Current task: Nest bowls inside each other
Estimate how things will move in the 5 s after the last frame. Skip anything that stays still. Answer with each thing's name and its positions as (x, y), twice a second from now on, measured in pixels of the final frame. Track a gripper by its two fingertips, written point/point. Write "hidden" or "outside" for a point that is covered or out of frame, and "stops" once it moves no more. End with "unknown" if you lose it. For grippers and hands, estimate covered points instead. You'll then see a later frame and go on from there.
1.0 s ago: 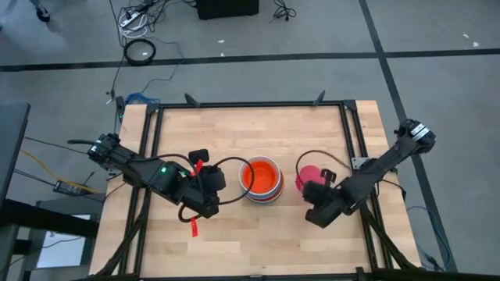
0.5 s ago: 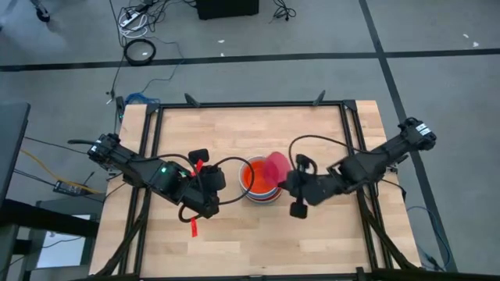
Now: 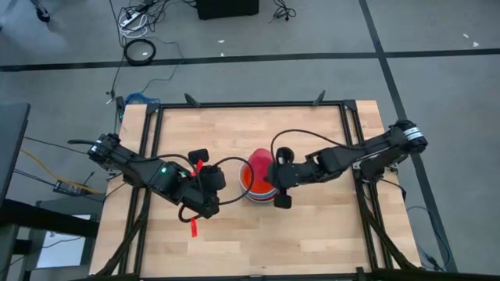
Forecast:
pink translucent bowl: (262, 165) (259, 176) stops
robot's left gripper: (219, 173)/(220, 180) (219, 173)/(220, 180) (219, 173)/(220, 180) (203, 170)/(205, 176) (190, 167)/(192, 173) (212, 163)/(213, 171) (187, 145)/(188, 151) (188, 154)/(188, 160) (190, 158)/(191, 164) (190, 152)/(192, 157) (190, 141)/(193, 146)
robot's right gripper: (265, 180)/(265, 180) (267, 187)/(267, 185) (262, 191)/(263, 185) (289, 172)/(291, 166) (293, 177)/(293, 170) (297, 164)/(294, 156) (325, 140)/(323, 133) (327, 157)/(325, 151) (326, 162)/(325, 156) (318, 164)/(317, 158) (317, 160)/(316, 154)

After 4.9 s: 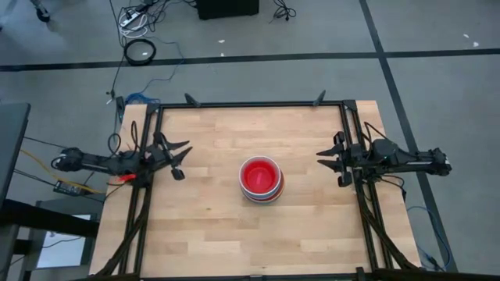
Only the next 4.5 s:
robot's left gripper: (190, 143)/(193, 148) (195, 147)/(197, 152) (198, 158)/(199, 164) stops

